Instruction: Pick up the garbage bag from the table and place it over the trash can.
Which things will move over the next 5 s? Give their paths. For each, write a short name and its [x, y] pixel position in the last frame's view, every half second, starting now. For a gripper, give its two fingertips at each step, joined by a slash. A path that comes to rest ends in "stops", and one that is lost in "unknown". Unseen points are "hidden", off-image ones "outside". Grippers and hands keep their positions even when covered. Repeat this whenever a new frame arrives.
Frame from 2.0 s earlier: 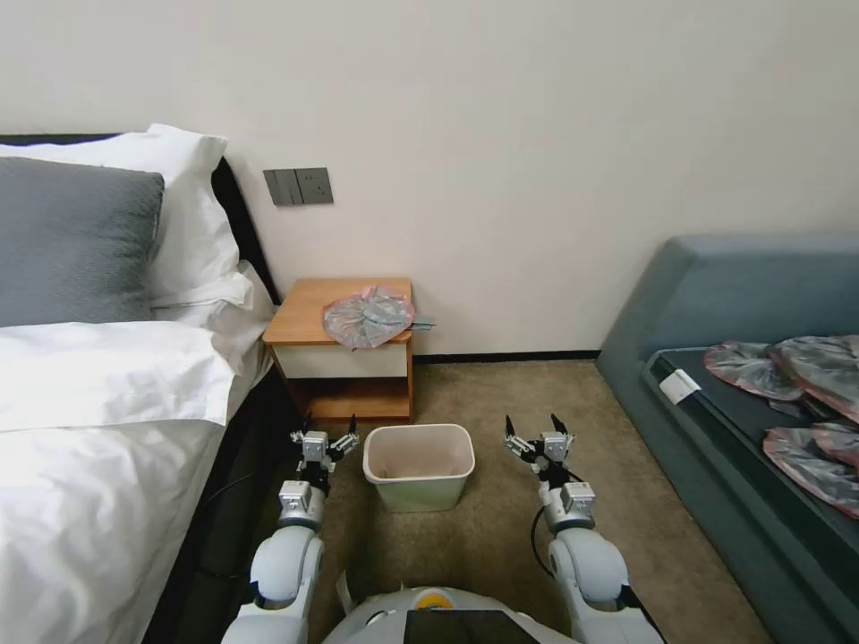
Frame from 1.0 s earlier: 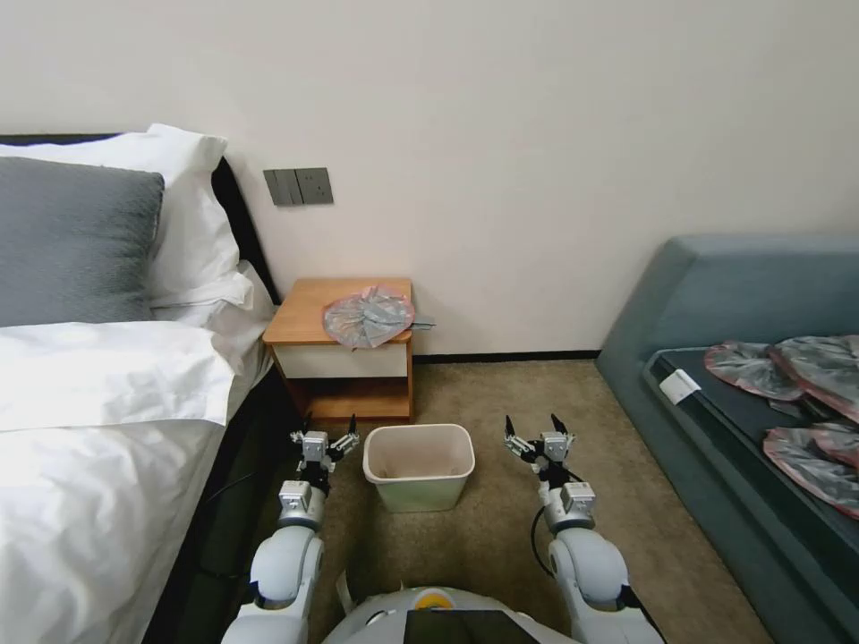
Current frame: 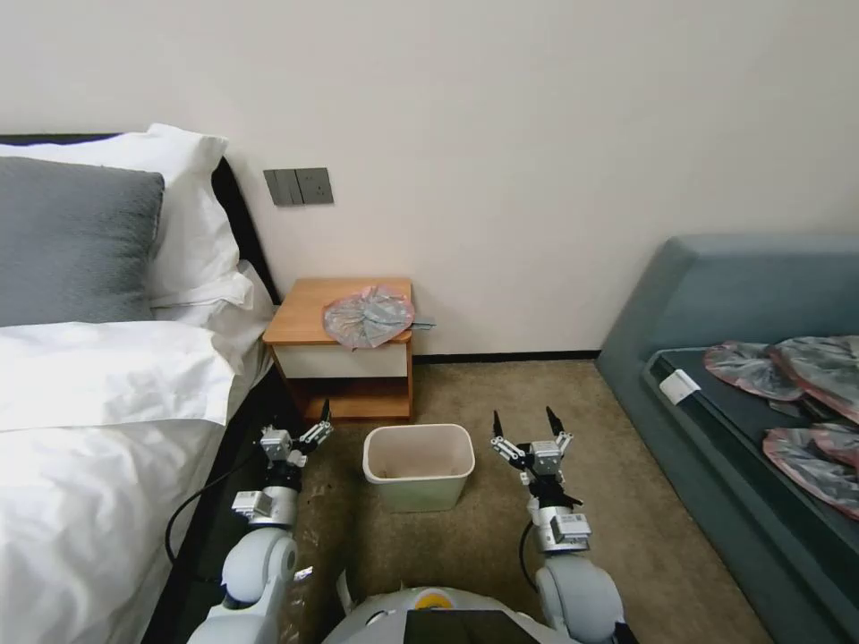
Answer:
gray garbage bag with red rim: [369, 318] [369, 318] [369, 318] [369, 318] [369, 318] [369, 318] [369, 318] [369, 318] [366, 324] [363, 346] [366, 394]
left gripper: [275, 408]/[326, 399] [281, 417]/[332, 408] [287, 427]/[338, 417] [295, 426]/[345, 418] [295, 430]/[344, 422] [298, 435]/[348, 427] [299, 436]/[349, 427] [298, 436]/[348, 427] [292, 437]/[342, 427] [276, 433]/[325, 421] [267, 426]/[315, 411]
right gripper: [495, 409]/[546, 405] [489, 388]/[532, 372] [483, 366]/[517, 339] [466, 359]/[486, 329] [449, 343]/[462, 314] [430, 337]/[441, 308] [415, 332]/[422, 308] [412, 323]/[417, 316] [413, 324]/[415, 320] [416, 341]/[418, 338] [418, 387]/[421, 384]

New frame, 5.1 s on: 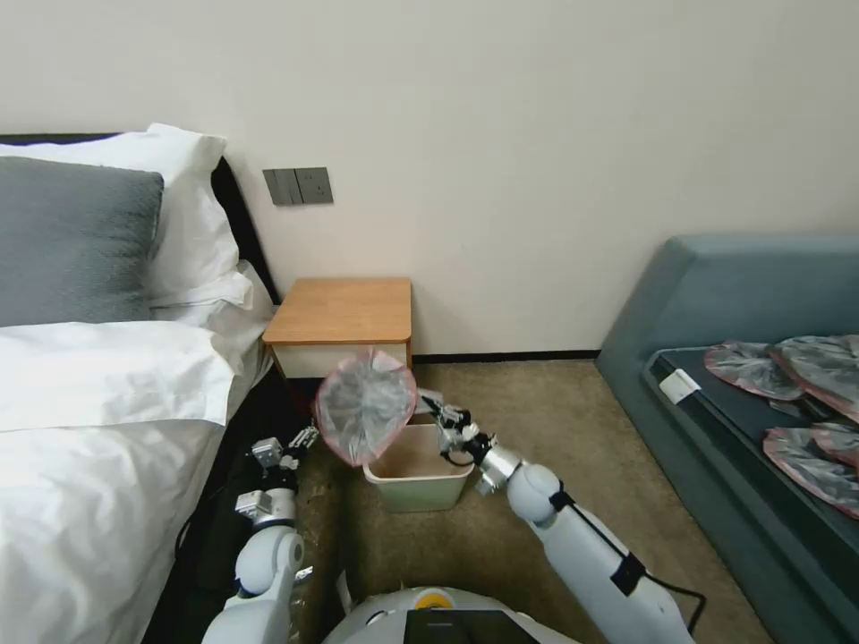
gray garbage bag with red rim: [366, 405] [374, 438] [379, 449] [381, 451] [381, 451] [381, 447] [381, 446] [381, 445] [383, 449] stops
left gripper: [266, 424]/[313, 409] [267, 423]/[314, 409] [270, 420]/[317, 407] [272, 415]/[319, 402] [275, 411]/[324, 399] [300, 411]/[348, 405] [336, 421]/[378, 421] [347, 440]/[385, 438] [350, 448]/[379, 445] [360, 459]/[369, 459] [358, 453]/[366, 453]
right gripper: [419, 397]/[421, 394] [426, 426]/[428, 423] [436, 437]/[438, 429] [452, 447]/[458, 419] [466, 428]/[486, 394] [473, 408]/[503, 375] [471, 408]/[502, 374] [470, 411]/[500, 378] stops

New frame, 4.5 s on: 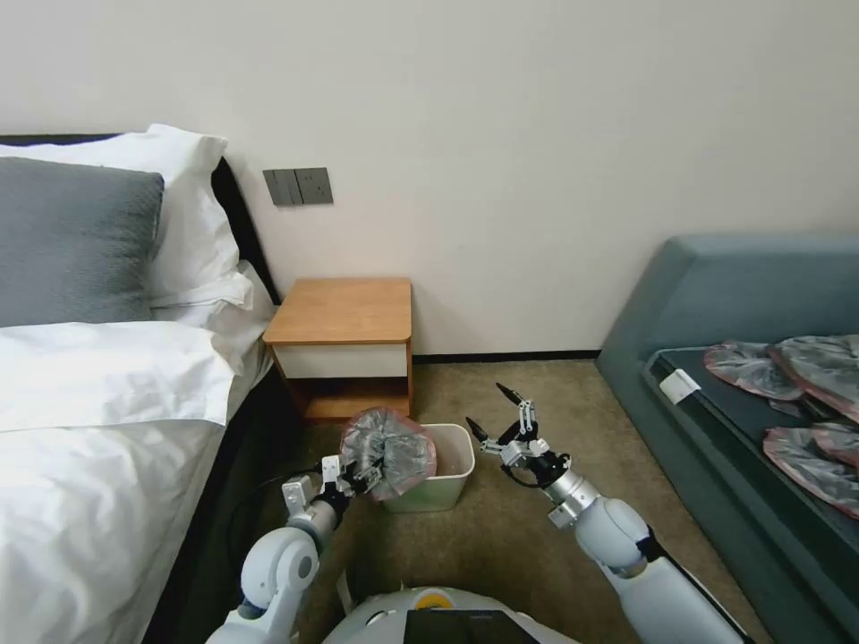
gray garbage bag with red rim: [388, 454] [382, 453] [377, 452] [375, 445] [378, 428] [376, 426] [374, 424] [374, 424] [384, 423] [404, 420] [416, 418]
pale green trash can: [419, 467] [414, 462] [409, 457] [408, 446] [412, 427] [411, 423] [411, 421] [411, 421] [412, 423] [419, 425] [428, 433]
left gripper: [360, 459]/[369, 459] [358, 453]/[366, 453] [356, 448]/[362, 448] [355, 437]/[361, 437] [357, 420]/[364, 420] [355, 417]/[361, 417] [353, 415]/[360, 415] [353, 415]/[360, 415] [352, 414]/[359, 414] [354, 411]/[362, 412] [361, 413]/[369, 414]
right gripper: [466, 416]/[495, 382] [464, 414]/[495, 381] [462, 413]/[494, 379] [443, 413]/[478, 379] [400, 415]/[438, 381] [386, 416]/[417, 393] [391, 411]/[411, 398] [402, 404]/[408, 399] [425, 390]/[429, 387] [461, 378]/[464, 374] [478, 376]/[481, 371]

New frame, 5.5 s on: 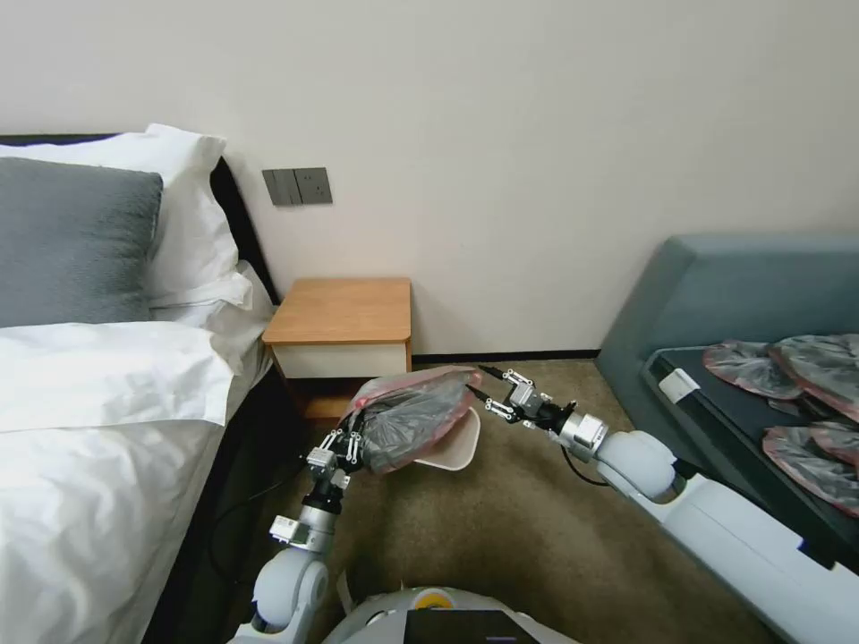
gray garbage bag with red rim: [409, 416] [415, 417] [417, 423] [425, 424] [434, 428] [408, 419] [372, 428] [370, 425] stops
pale green trash can: [419, 428] [424, 431] [427, 436] [435, 446] [448, 457] [427, 439] [389, 427] [389, 424] stops
left gripper: [356, 409]/[364, 411] [361, 408]/[369, 409] [364, 412]/[372, 413] [374, 417]/[383, 421] [387, 420]/[397, 427] [360, 415]/[369, 417] [333, 421]/[340, 421] stops
right gripper: [466, 384]/[478, 365] [443, 389]/[466, 345] [428, 386]/[439, 337] [420, 378]/[433, 330] [420, 370]/[435, 329] [434, 364]/[452, 321] [428, 353]/[472, 334] [406, 376]/[448, 361] [384, 399]/[423, 388] [372, 413]/[406, 405] [374, 412]/[400, 406]

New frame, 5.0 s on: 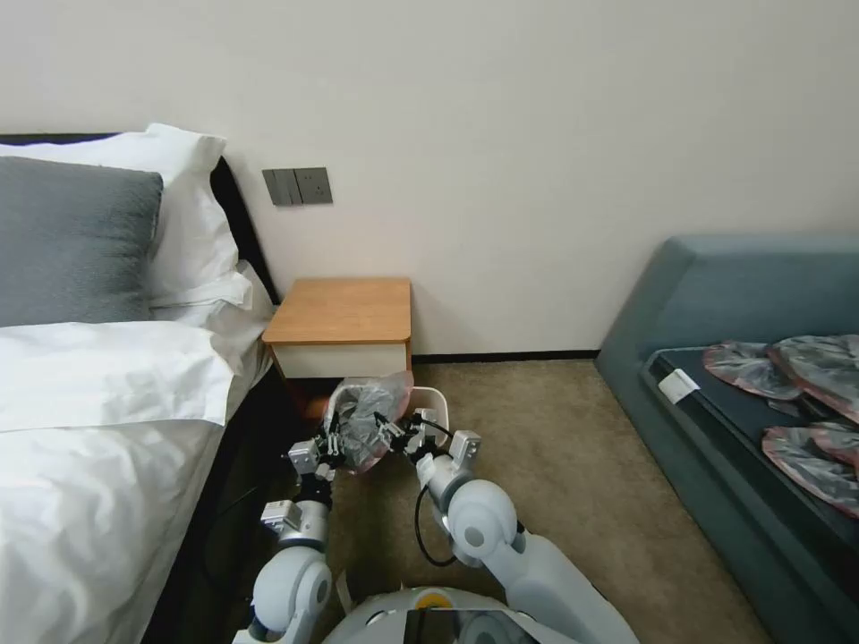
gray garbage bag with red rim: [368, 420] [367, 419] [368, 416] [367, 412] [367, 411] [372, 411] [376, 413] [376, 415] [378, 416] [384, 411] [386, 411]
pale green trash can: [388, 419] [387, 419] [383, 417] [374, 414] [369, 411] [372, 411] [375, 410] [374, 410] [377, 411] [385, 406] [387, 406]
left gripper: [330, 416]/[337, 416] [330, 416]/[336, 416] [326, 415]/[332, 415] [318, 413]/[324, 413] [313, 412]/[320, 412] [316, 413]/[323, 413] [318, 414]/[325, 414] [319, 412]/[325, 412] [323, 411]/[330, 411] [329, 404]/[336, 404] [331, 404]/[338, 404]
right gripper: [374, 412]/[400, 406] [384, 411]/[390, 409] [390, 413]/[394, 412] [399, 419]/[403, 418] [409, 426]/[413, 425] [423, 434]/[427, 432] [429, 438]/[438, 435] [424, 435]/[449, 423] [423, 417]/[467, 392] [415, 406]/[452, 385] [411, 408]/[448, 385]

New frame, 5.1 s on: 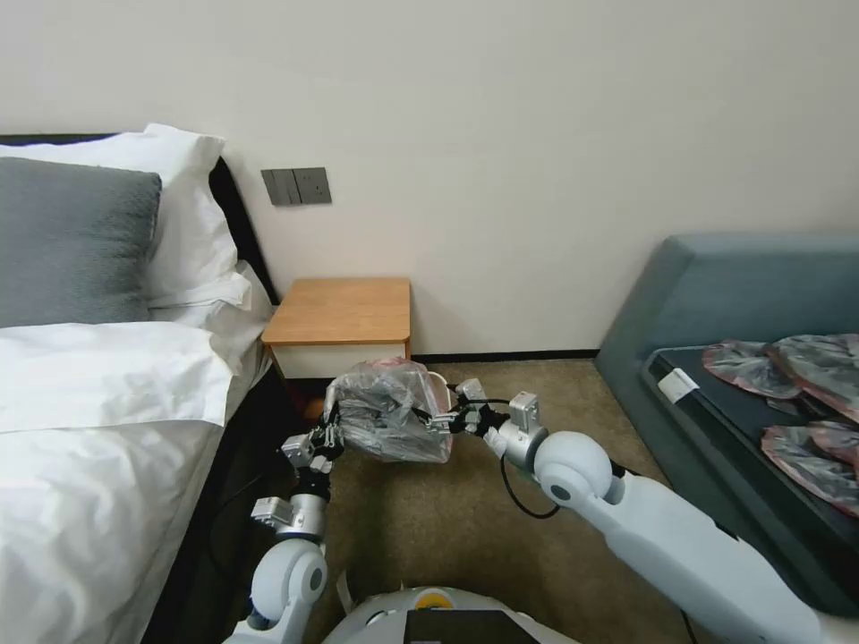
gray garbage bag with red rim: [387, 411] [388, 411] [387, 408] [384, 408] [384, 407] [384, 406] [384, 404] [387, 403] [392, 401] [397, 399] [402, 397]
right gripper: [411, 408]/[447, 385] [397, 399]/[435, 386] [401, 397]/[437, 389] [396, 385]/[432, 384] [401, 381]/[432, 382] [408, 379]/[427, 382] [415, 378]/[423, 380] [429, 372]/[433, 373] [446, 369]/[450, 368] [455, 383]/[459, 381] [464, 397]/[468, 394]

